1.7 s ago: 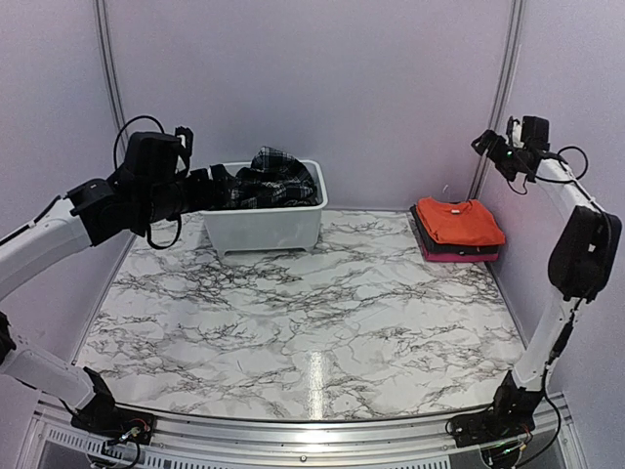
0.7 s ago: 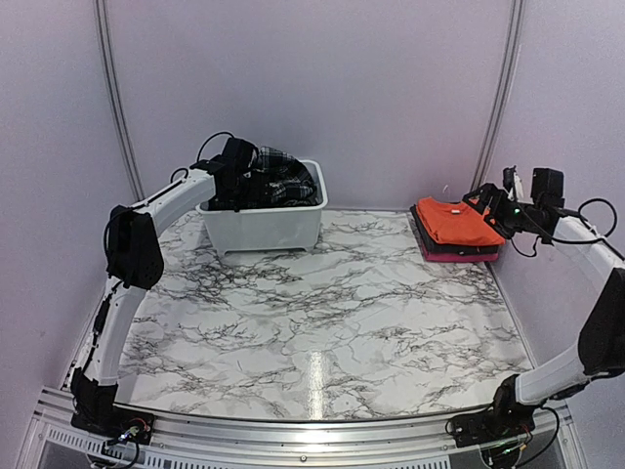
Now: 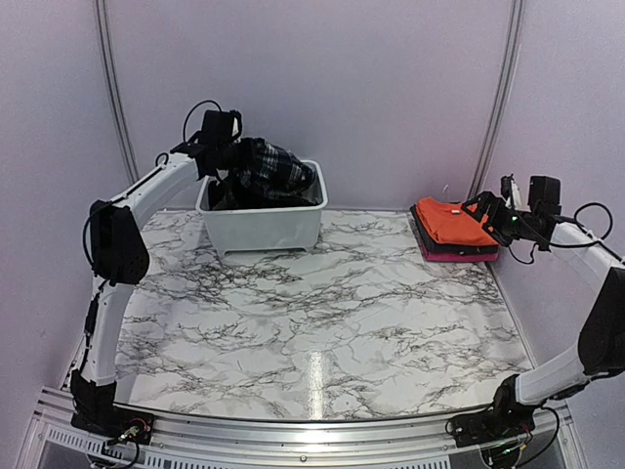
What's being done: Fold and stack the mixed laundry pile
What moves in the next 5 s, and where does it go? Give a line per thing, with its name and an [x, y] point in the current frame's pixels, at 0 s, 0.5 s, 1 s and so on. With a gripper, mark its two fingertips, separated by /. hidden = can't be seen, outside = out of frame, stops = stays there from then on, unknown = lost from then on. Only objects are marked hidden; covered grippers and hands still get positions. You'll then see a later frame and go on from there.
black plaid skirt: [268, 179] [278, 190] [289, 200] [291, 261] [291, 313] [292, 336] [296, 355] [298, 369] stops
robot's left gripper: [248, 152]/[248, 152] [232, 40]/[233, 40] [260, 3]/[261, 3] [269, 162]/[292, 162] [194, 273]/[230, 270] [183, 329]/[216, 317] [202, 316]/[227, 310] [263, 250]/[291, 248] [319, 300]/[334, 301] [346, 254]/[346, 254] [250, 271]/[276, 273]
robot's right gripper: [462, 206]/[482, 225] [455, 214]/[472, 232] [452, 208]/[466, 226] [450, 223]/[469, 240] [376, 237]/[397, 242] [320, 271]/[340, 267] [356, 326]/[371, 323] [371, 297]/[390, 300] [377, 275]/[399, 280] [367, 272]/[384, 270] [326, 267]/[348, 265]

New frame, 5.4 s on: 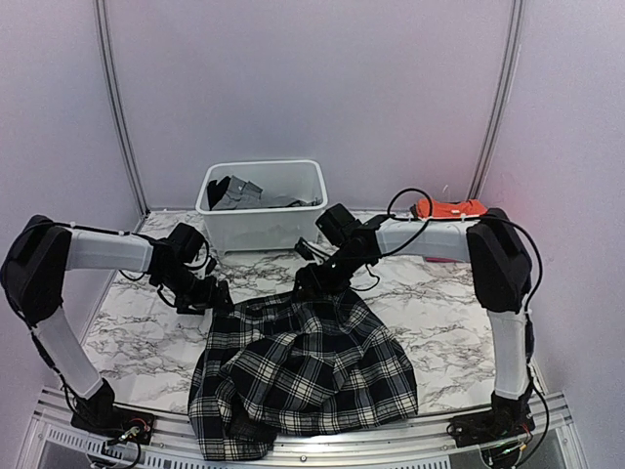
black plaid skirt: [298, 368] [304, 275] [316, 278] [323, 312] [326, 315] [329, 315] [320, 301] [305, 284] [307, 290] [308, 300] [306, 304]
robot's left gripper: [204, 311]/[232, 307] [243, 224]/[243, 224] [202, 263]/[227, 276] [206, 281]/[238, 289] [263, 317]/[292, 340] [236, 323]/[269, 340] [207, 325]/[244, 321] [263, 353]/[308, 355] [305, 345]/[351, 347] [268, 354]/[274, 354] [254, 330]/[254, 330]
robot's right gripper: [295, 298]/[317, 294] [324, 219]/[324, 219] [360, 283]/[377, 275] [372, 301]/[401, 300] [370, 322]/[401, 313] [378, 325]/[392, 314] [333, 210]/[333, 210] [327, 202]/[327, 202] [332, 218]/[332, 218] [347, 235]/[353, 235] [377, 309]/[404, 295]

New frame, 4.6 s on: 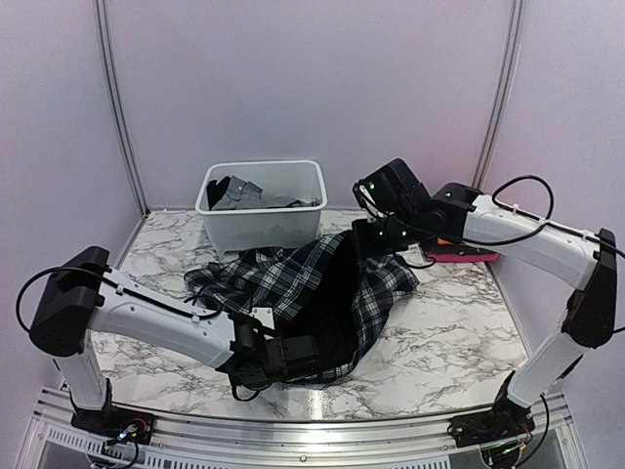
black plaid skirt: [308, 303] [306, 304] [305, 305] [297, 298] [288, 297] [281, 301] [277, 301] [276, 297] [334, 279] [354, 284] [353, 295]
robot's left gripper: [266, 352]/[266, 352] [252, 329]/[254, 329] [246, 326]/[259, 326] [243, 292]/[243, 292] [257, 189]/[257, 189] [254, 208]/[254, 208] [247, 203]/[248, 203] [239, 200]/[239, 200] [232, 246]/[234, 247] [207, 308]/[236, 328] [253, 332]/[280, 367]
robot's right gripper: [352, 245]/[361, 244] [376, 314]/[407, 300] [359, 320]/[392, 312] [398, 303]/[406, 300] [400, 207]/[422, 199] [360, 328]/[377, 305] [320, 359]/[335, 325] [313, 314]/[313, 313] [385, 154]/[385, 154] [373, 183]/[373, 183] [378, 182]/[378, 182]

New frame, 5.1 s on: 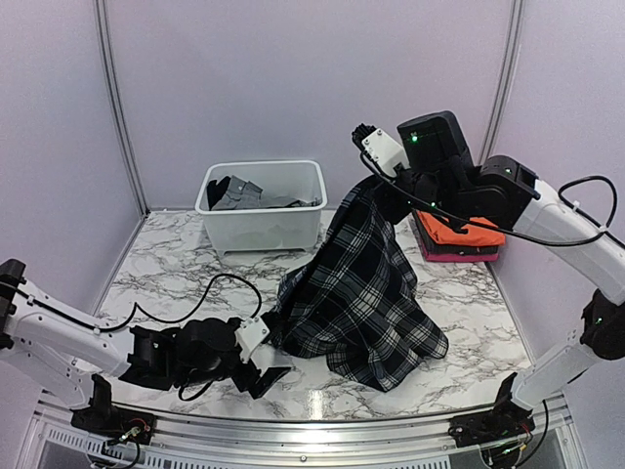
black plaid skirt: [353, 295] [340, 268] [324, 236] [318, 228] [342, 280] [321, 174] [307, 232] [318, 269] [311, 259] [298, 239] [298, 258]
robot's left gripper: [262, 333]/[288, 369] [285, 320]/[288, 322] [233, 158]/[233, 158] [215, 191]/[215, 191] [291, 180]/[291, 180] [287, 145]/[287, 145] [222, 129]/[222, 129] [249, 298]/[249, 298] [224, 146]/[224, 146] [226, 309]/[226, 309] [234, 366]/[234, 366]
robot's right gripper: [378, 182]/[378, 182] [384, 180]/[384, 180] [423, 117]/[423, 117] [425, 141]/[425, 141] [339, 144]/[339, 144] [382, 111]/[382, 111] [413, 116]/[413, 116] [412, 251]/[412, 251] [402, 127]/[402, 127] [400, 299]/[400, 299] [409, 348]/[409, 348]

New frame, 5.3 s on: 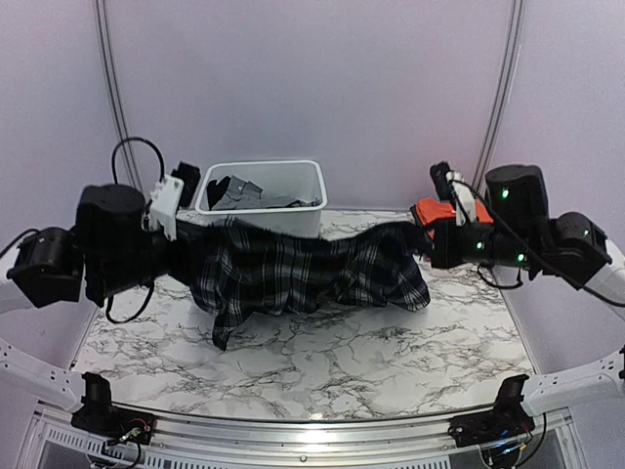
black plaid skirt: [298, 271] [301, 262] [306, 281] [304, 294] [301, 307] [301, 304] [299, 283] [297, 256] [285, 238] [261, 246] [256, 262]
robot's left gripper: [219, 236]/[219, 236] [218, 215]/[218, 215] [208, 172]/[208, 172] [272, 206]/[272, 206] [236, 288]/[236, 288] [246, 371]/[246, 371] [249, 263]/[249, 263] [218, 189]/[218, 189] [204, 93]/[204, 93] [161, 271]/[185, 285] [187, 258]/[228, 264]
robot's right gripper: [410, 237]/[410, 237] [450, 194]/[450, 194] [419, 156]/[419, 156] [382, 172]/[382, 172] [385, 297]/[385, 297] [402, 372]/[402, 372] [385, 238]/[385, 238] [405, 170]/[405, 170] [388, 93]/[389, 93] [424, 258]/[449, 257] [348, 265]/[359, 265]

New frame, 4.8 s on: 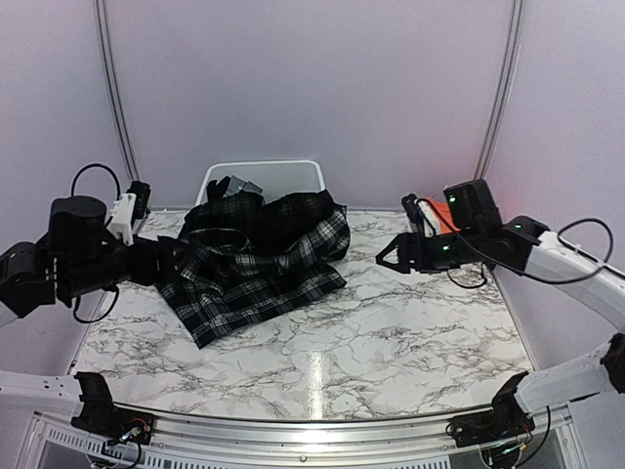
black plaid skirt: [256, 262] [256, 262] [264, 273] [277, 293] [289, 310] [293, 319] [298, 327] [296, 324] [299, 323] [315, 314] [296, 302]
robot's left gripper: [160, 247]/[196, 252] [187, 284]/[222, 287] [189, 288]/[218, 287] [213, 311]/[224, 312] [251, 360]/[266, 364] [318, 350]/[338, 377] [350, 378]/[360, 395] [283, 254]/[284, 254] [246, 258]/[275, 275] [212, 298]/[241, 304] [206, 273]/[235, 279]
robot's right gripper: [377, 259]/[398, 260] [329, 280]/[340, 280] [340, 284]/[354, 286] [336, 280]/[336, 280] [399, 313]/[399, 313] [408, 317]/[408, 317] [407, 318]/[407, 318] [410, 321]/[410, 321] [415, 322]/[415, 322] [430, 295]/[437, 298] [377, 261]/[392, 263]

